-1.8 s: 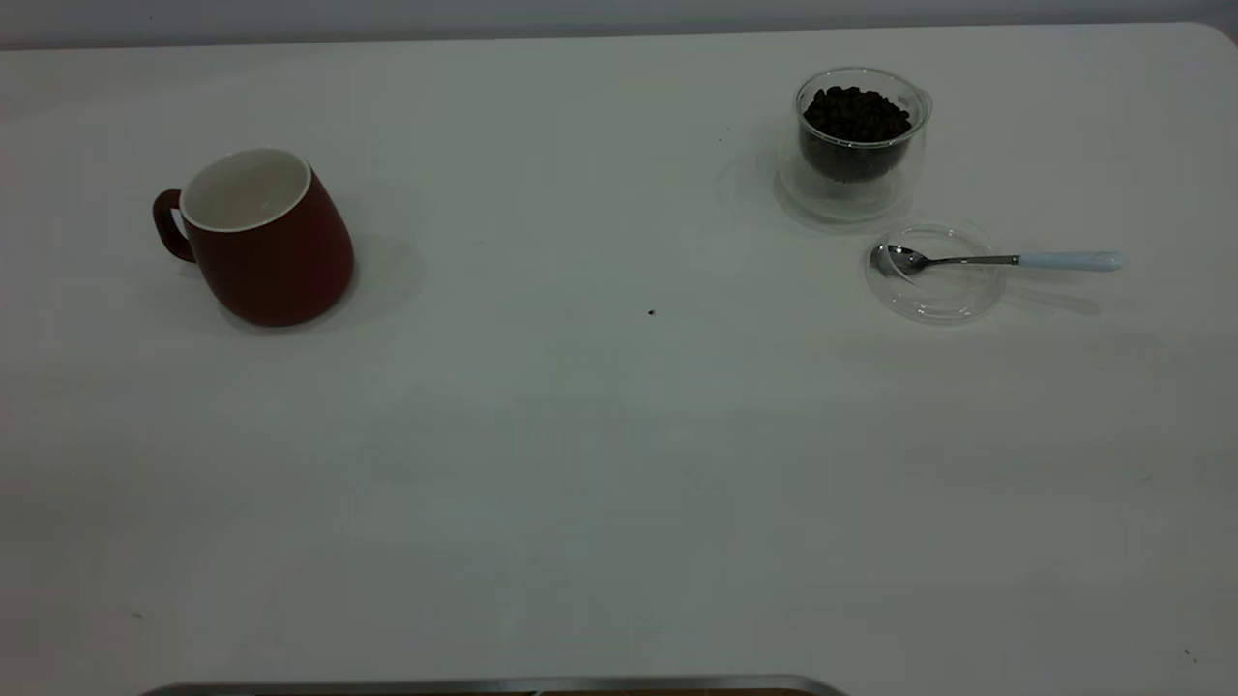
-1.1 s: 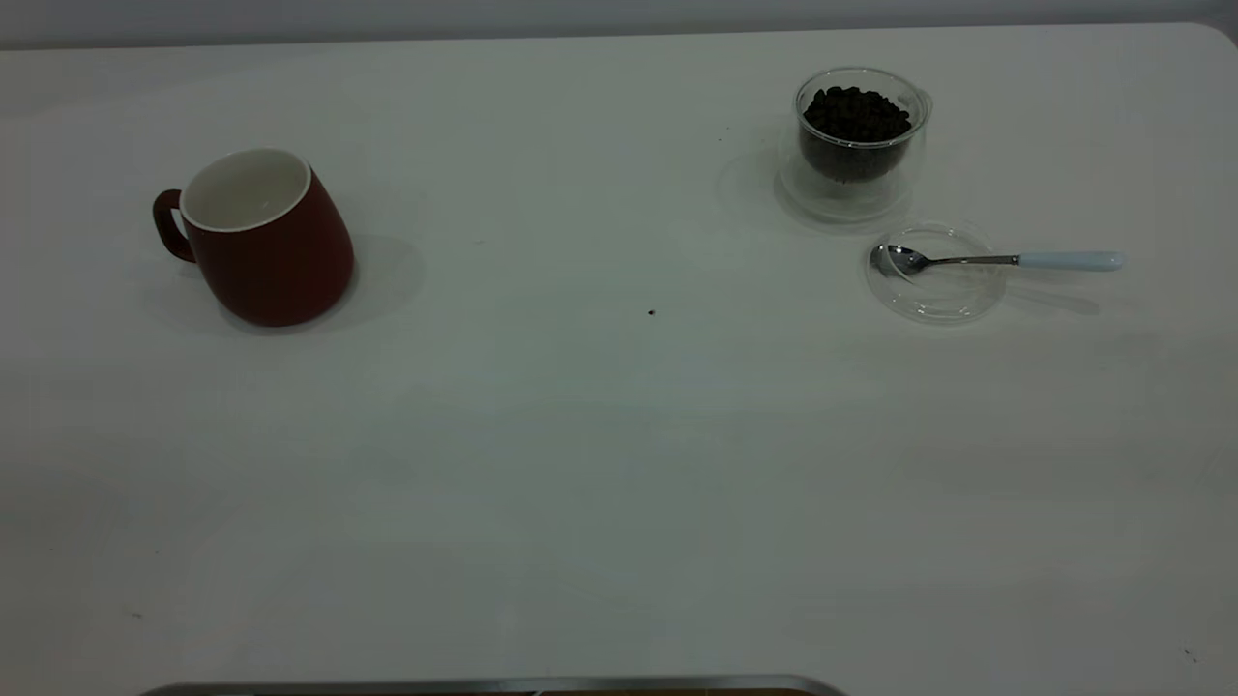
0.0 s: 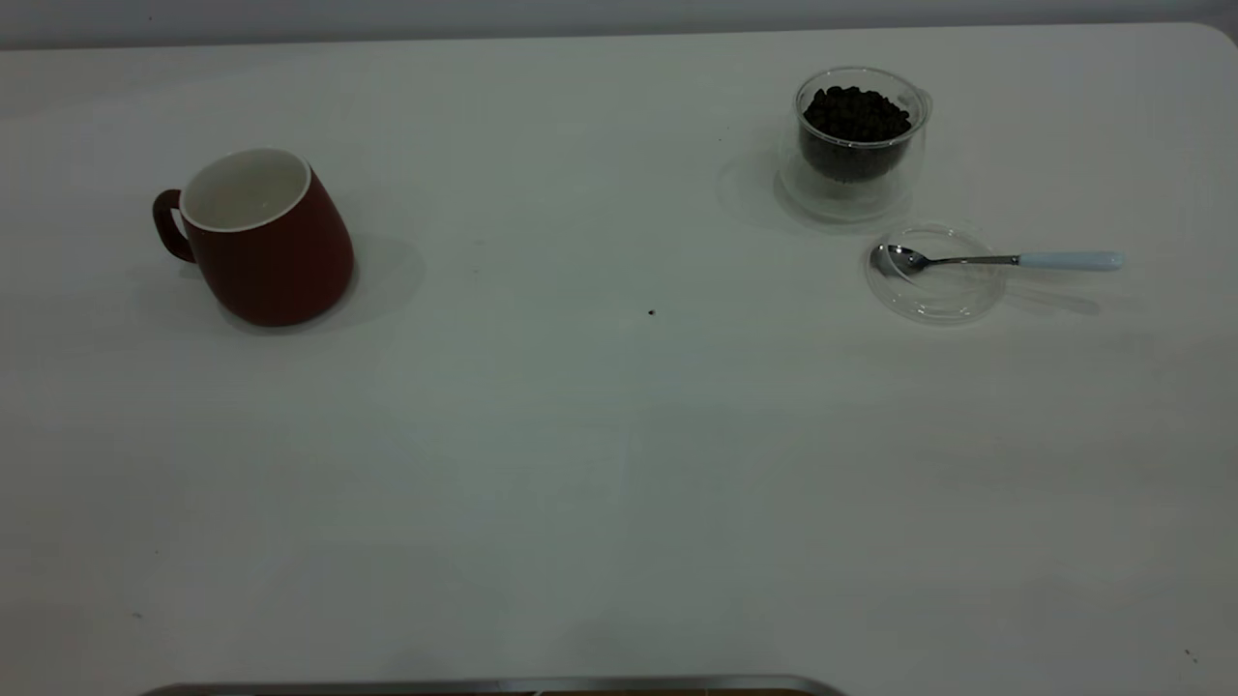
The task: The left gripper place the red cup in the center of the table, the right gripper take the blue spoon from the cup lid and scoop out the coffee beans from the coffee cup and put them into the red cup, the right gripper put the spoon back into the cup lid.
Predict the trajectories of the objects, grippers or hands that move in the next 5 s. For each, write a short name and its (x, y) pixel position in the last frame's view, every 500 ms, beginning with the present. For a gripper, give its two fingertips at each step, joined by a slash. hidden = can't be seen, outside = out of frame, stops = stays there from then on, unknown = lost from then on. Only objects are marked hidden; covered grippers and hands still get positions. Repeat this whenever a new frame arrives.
red cup: (261, 236) (261, 236) (261, 236) (261, 236) (261, 236) (322, 238) (461, 242) (540, 241) (571, 238) stops
robot's left gripper: outside outside outside (89, 175)/(66, 244) (139, 166)/(119, 228) (226, 182)/(205, 243) (392, 197)/(373, 260) (511, 176)/(498, 244) outside outside outside

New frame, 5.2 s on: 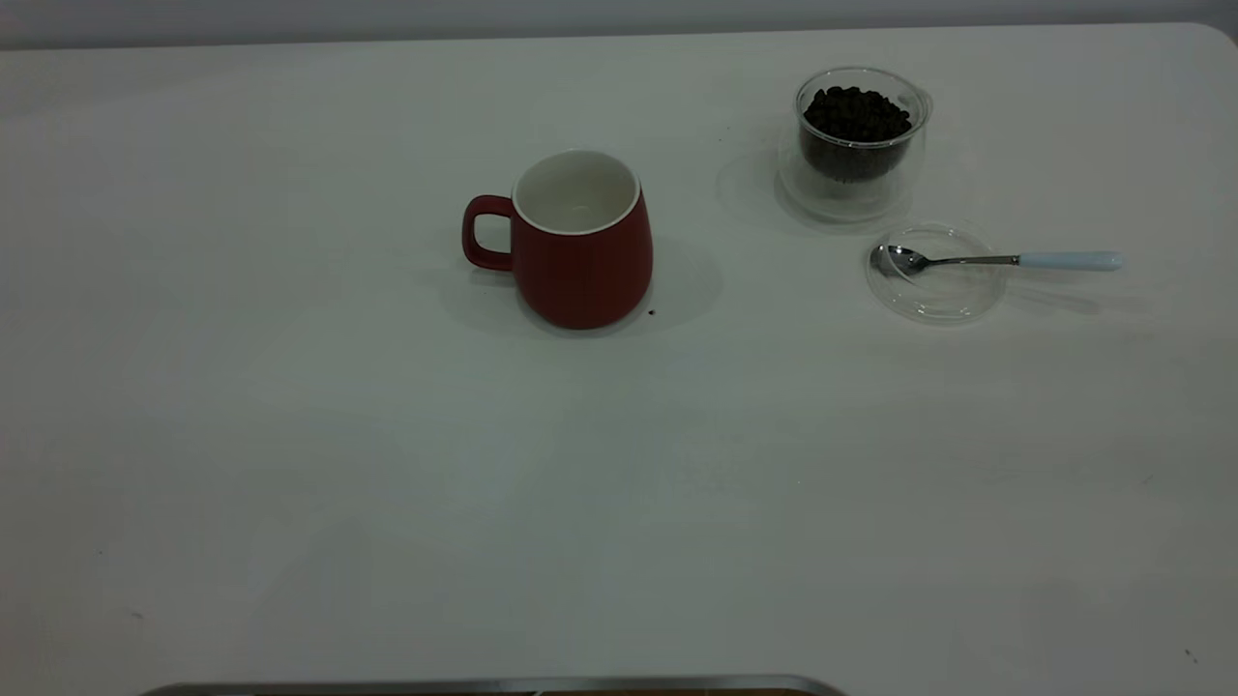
robot's right gripper: outside outside outside outside outside outside outside outside outside (1220, 123)/outside (1147, 250)/(1178, 323)

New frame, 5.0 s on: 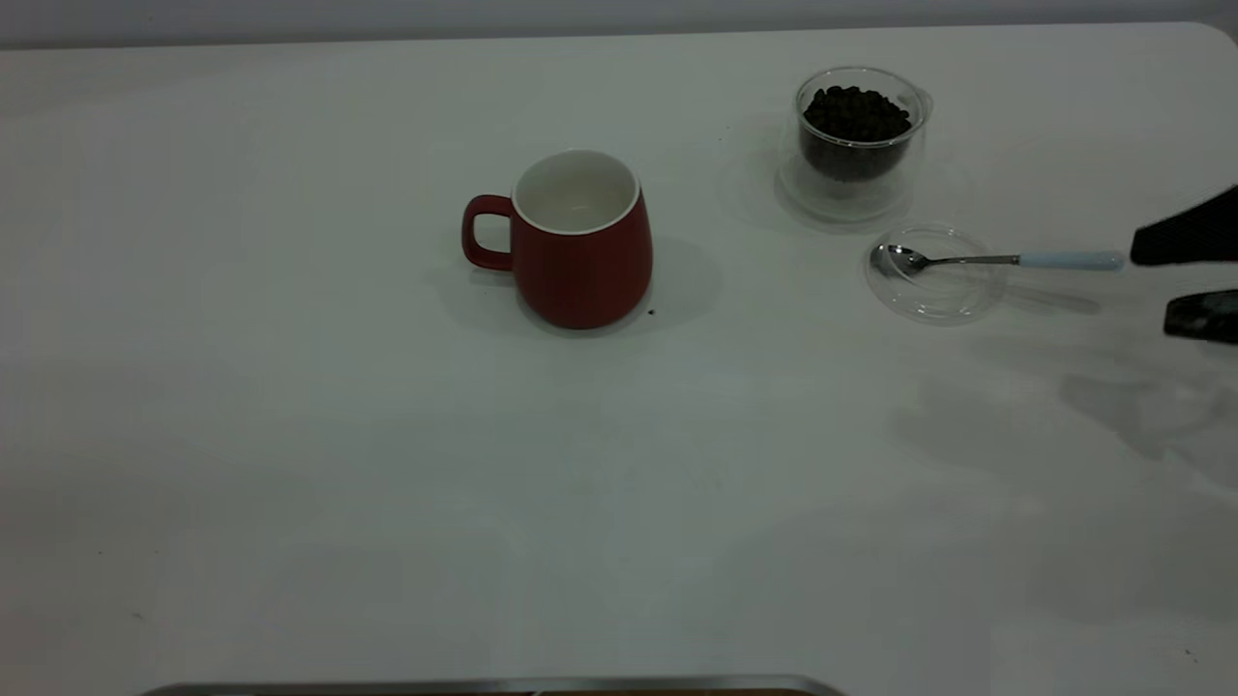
blue-handled spoon: (998, 259) (998, 259) (998, 259) (998, 259) (996, 259) (993, 258) (991, 258) (997, 244) (1042, 179) (1033, 140) (989, 118)
clear cup lid: (934, 273) (934, 273) (934, 273) (934, 273) (932, 273) (931, 273) (930, 273) (926, 271) (913, 265) stops
robot's right gripper: (1147, 250)/(1178, 323) (1119, 267)/(1144, 330) (1111, 251)/(1135, 307) (1078, 226)/(1104, 275) (1059, 248)/(1085, 297) (1062, 246)/(1076, 278) (1064, 252)/(1068, 261) (1064, 243)/(1068, 253) (1121, 193)/(1127, 203) (1094, 33)/(1102, 42) (1021, 14)/(1033, 18)

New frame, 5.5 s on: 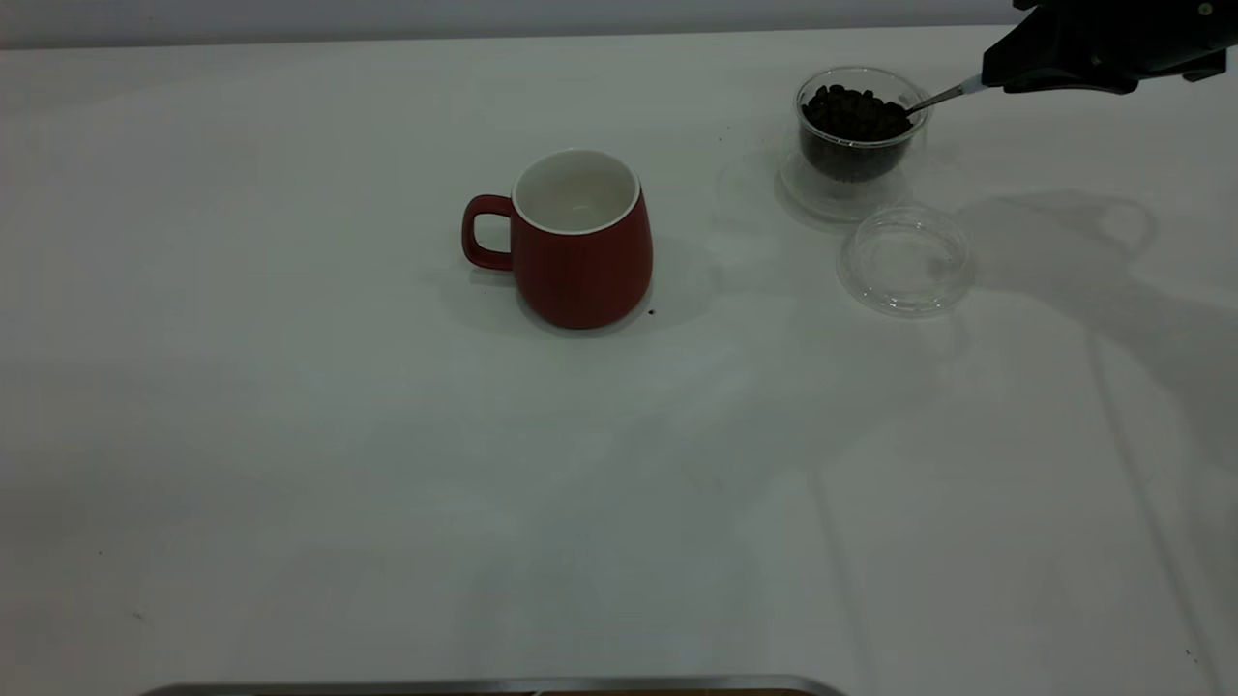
blue-handled spoon: (946, 97) (948, 102) (950, 114) (944, 112) (949, 113) (959, 82) (942, 70) (874, 84) (763, 119) (693, 144) (682, 140)
spoonful of coffee beans: (867, 122) (863, 123) (861, 124) (857, 118) (857, 112) (864, 80) (845, 65) (776, 83) (665, 122) (592, 153) (585, 156)
robot's right gripper: (999, 73)/(1010, 78) (994, 80)/(1004, 87) (1016, 100)/(1022, 110) (1011, 96)/(1016, 107) (1017, 108)/(1020, 121) (1038, 76)/(1040, 90) (1031, 63)/(1031, 77) (954, 75)/(955, 88) (837, 103)/(840, 116) (755, 131)/(759, 144) (752, 118)/(757, 128)

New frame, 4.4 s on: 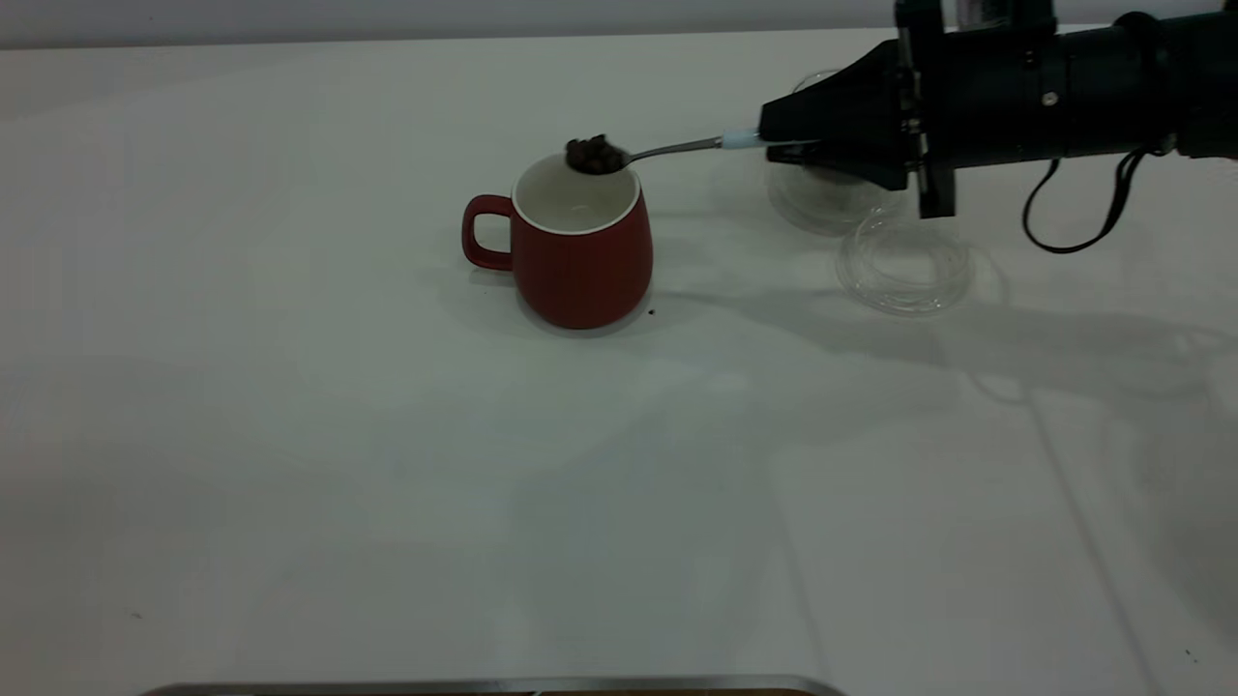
blue-handled spoon: (696, 145) (685, 141) (683, 143) (687, 146) (717, 92) (830, 96) (982, 165) (992, 203) (976, 235) (968, 254) (965, 258)
robot's right gripper: (770, 126)/(774, 138) (751, 122)/(756, 132) (754, 123)/(760, 128) (761, 137)/(767, 138) (770, 74)/(774, 83) (943, 50)/(949, 63) (1071, 145)/(1077, 159) (1093, 211)/(1101, 223) (1037, 233)/(1043, 245) (1046, 250)/(1051, 262) (1032, 261)/(1035, 272)

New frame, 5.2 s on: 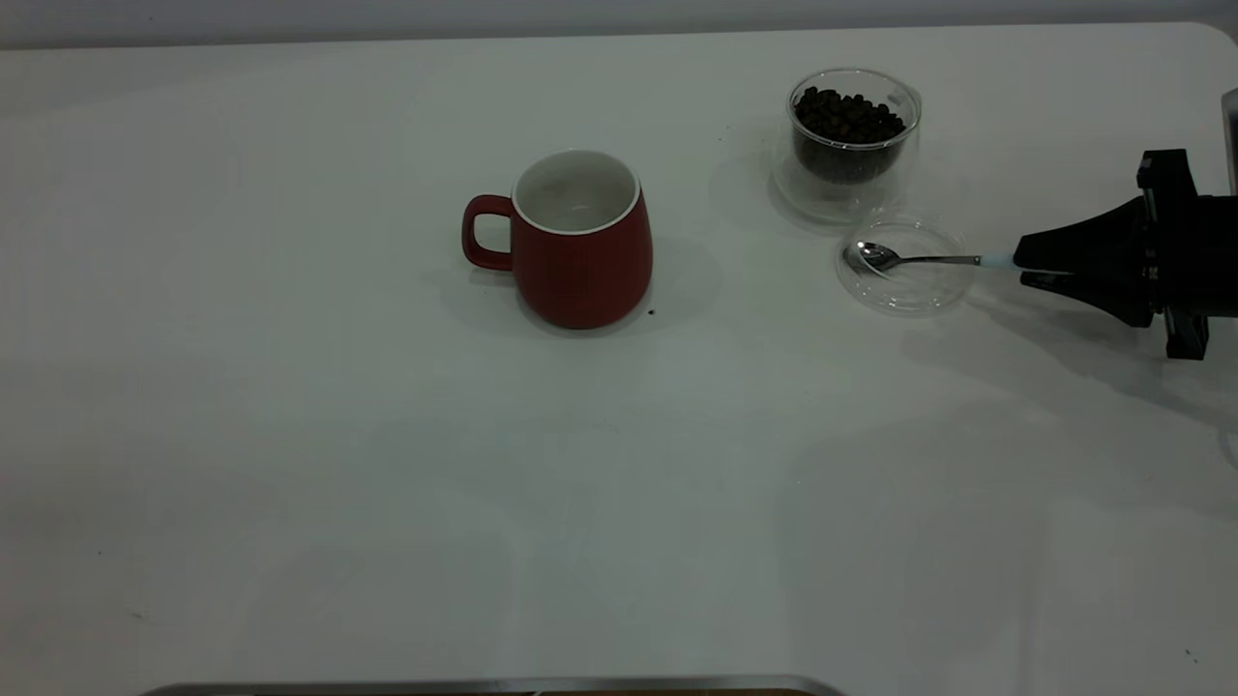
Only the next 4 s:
robot's right gripper: (1031, 261)/(1035, 273) (1028, 250)/(1039, 289) (1032, 283)/(1056, 350) (1104, 157)/(1142, 224) outside outside outside outside outside

